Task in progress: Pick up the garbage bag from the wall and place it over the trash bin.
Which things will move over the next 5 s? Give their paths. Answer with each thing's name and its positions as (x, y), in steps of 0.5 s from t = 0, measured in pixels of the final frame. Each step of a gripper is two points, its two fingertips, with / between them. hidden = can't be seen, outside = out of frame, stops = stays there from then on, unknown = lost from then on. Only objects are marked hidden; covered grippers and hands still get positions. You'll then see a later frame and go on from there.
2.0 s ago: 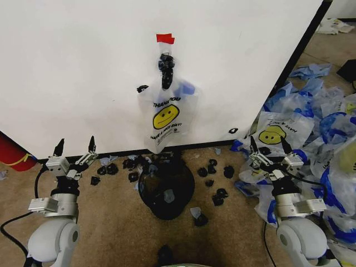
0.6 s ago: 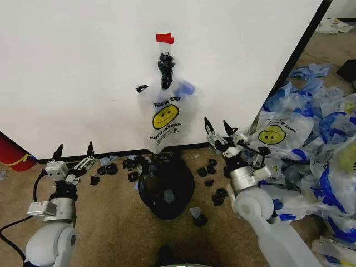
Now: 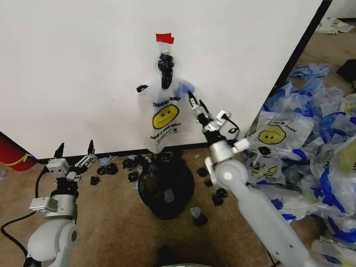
robot's left gripper: (64, 143)/(91, 140) (59, 144)/(87, 140) (58, 144)/(86, 140) (60, 145)/(87, 141) (59, 147)/(86, 143) stops
robot's right gripper: (202, 100)/(193, 93) (179, 91)/(171, 82) (170, 85)/(162, 75) (167, 82)/(159, 72) (167, 82)/(158, 72) (166, 79)/(162, 75) (165, 78)/(164, 76) (169, 79)/(169, 79) (170, 88)/(170, 88) (167, 95)/(167, 95) (168, 103)/(168, 103)

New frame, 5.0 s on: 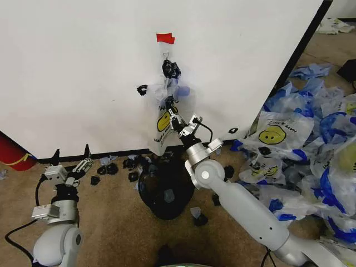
smiley plastic bag with blue handles: (169, 111) (170, 111) (171, 111) (171, 111) (171, 111) (172, 112) (172, 113) (173, 115) (173, 116) (173, 117) (174, 119)
robot's right gripper: (168, 102)/(168, 102) (169, 109)/(169, 109) (170, 116)/(170, 116) (174, 120)/(174, 120) (178, 124)/(178, 124) (181, 128)/(181, 128) (182, 134)/(182, 134) (184, 139)/(184, 139) (187, 144)/(187, 144) (188, 154)/(187, 154) (188, 161)/(188, 161)

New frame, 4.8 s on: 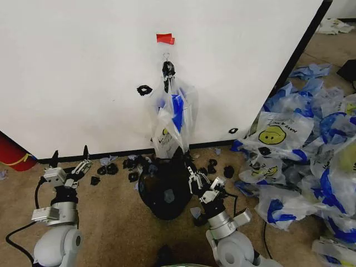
smiley plastic bag with blue handles: (174, 118) (175, 120) (176, 122) (177, 123) (180, 124) (181, 126) (180, 127) (179, 125) (177, 122) (176, 119) (174, 118)
robot's left gripper: (57, 151)/(84, 146) (57, 151)/(85, 146) (58, 151)/(85, 146) (57, 151)/(85, 146) (58, 151)/(85, 146) (59, 151)/(86, 146) (60, 151)/(87, 146) (60, 153)/(87, 148) (64, 147)/(91, 142) (113, 139)/(134, 134) (132, 131)/(150, 127)
robot's right gripper: (188, 158)/(187, 158) (189, 165)/(188, 165) (189, 170)/(189, 170) (192, 178)/(192, 178) (196, 181)/(196, 181) (197, 187)/(197, 187) (198, 193)/(198, 193) (193, 175)/(193, 175) (186, 153)/(186, 153) (184, 153)/(184, 153) (171, 155)/(171, 155)

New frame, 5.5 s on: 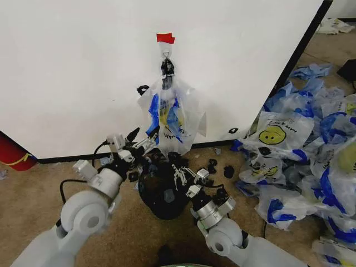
smiley plastic bag with blue handles: (174, 117) (174, 118) (175, 118) (176, 118) (176, 118) (175, 117) (171, 117) (167, 116) (165, 116) (164, 117) (169, 117)
robot's left gripper: (139, 129)/(158, 127) (147, 125)/(166, 123) (154, 127)/(172, 127) (159, 128)/(172, 127) (161, 129)/(165, 129) (156, 129)/(158, 129) (151, 127)/(151, 127) (139, 119)/(139, 119) (134, 116)/(134, 116) (132, 117)/(133, 117) (142, 115)/(142, 115)
robot's right gripper: (170, 156)/(170, 156) (173, 156)/(173, 156) (174, 156)/(174, 156) (175, 156)/(175, 156) (176, 155)/(176, 155) (175, 155)/(175, 155) (177, 154)/(177, 154) (181, 152)/(181, 152) (184, 150)/(184, 150) (207, 143)/(197, 147) (213, 120)/(193, 132)

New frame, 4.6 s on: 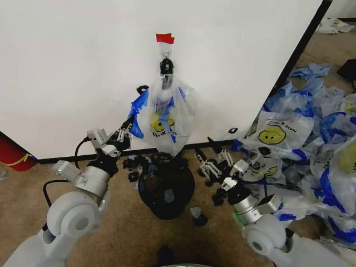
smiley plastic bag with blue handles: (164, 117) (170, 117) (167, 116) (164, 115) (163, 115) (162, 116) (164, 116) (164, 115) (168, 114) (172, 113) (174, 115)
robot's left gripper: (133, 117)/(133, 117) (142, 116)/(142, 116) (138, 115)/(138, 115) (135, 114)/(135, 114) (135, 114)/(135, 114) (134, 115)/(134, 115) (135, 116)/(135, 116) (136, 117)/(136, 117) (136, 116)/(136, 116) (136, 118)/(136, 118) (136, 120)/(137, 120)
robot's right gripper: (209, 138)/(197, 145) (209, 114)/(188, 125) (184, 117)/(164, 129) (172, 119)/(152, 130) (167, 125)/(147, 137) (170, 127)/(150, 138) (172, 127)/(159, 133) (170, 130)/(168, 130) (179, 119)/(179, 119) (205, 109)/(205, 109) (220, 113)/(220, 113)

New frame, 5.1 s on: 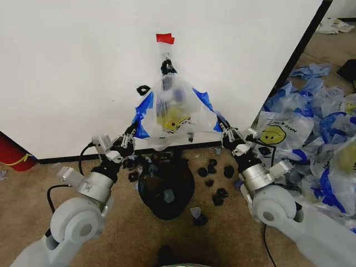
smiley plastic bag with blue handles: (175, 116) (175, 118) (175, 122) (175, 126) (173, 132) (170, 135) (165, 135) (163, 140) (158, 145) (150, 151) (147, 153)
robot's left gripper: (136, 122)/(136, 122) (135, 128)/(135, 128) (134, 132)/(134, 132) (135, 137)/(135, 137) (134, 139)/(135, 139) (126, 128)/(126, 128) (115, 118)/(115, 118) (111, 123)/(112, 123) (113, 129)/(113, 129) (112, 135)/(112, 135) (110, 137)/(110, 137)
robot's right gripper: (220, 116)/(220, 116) (220, 125)/(220, 125) (220, 132)/(220, 132) (220, 137)/(219, 137) (220, 140)/(219, 140) (219, 124)/(218, 124) (214, 110)/(214, 110) (215, 103)/(215, 103) (202, 117)/(202, 117) (183, 130)/(183, 130) (178, 134)/(178, 134)

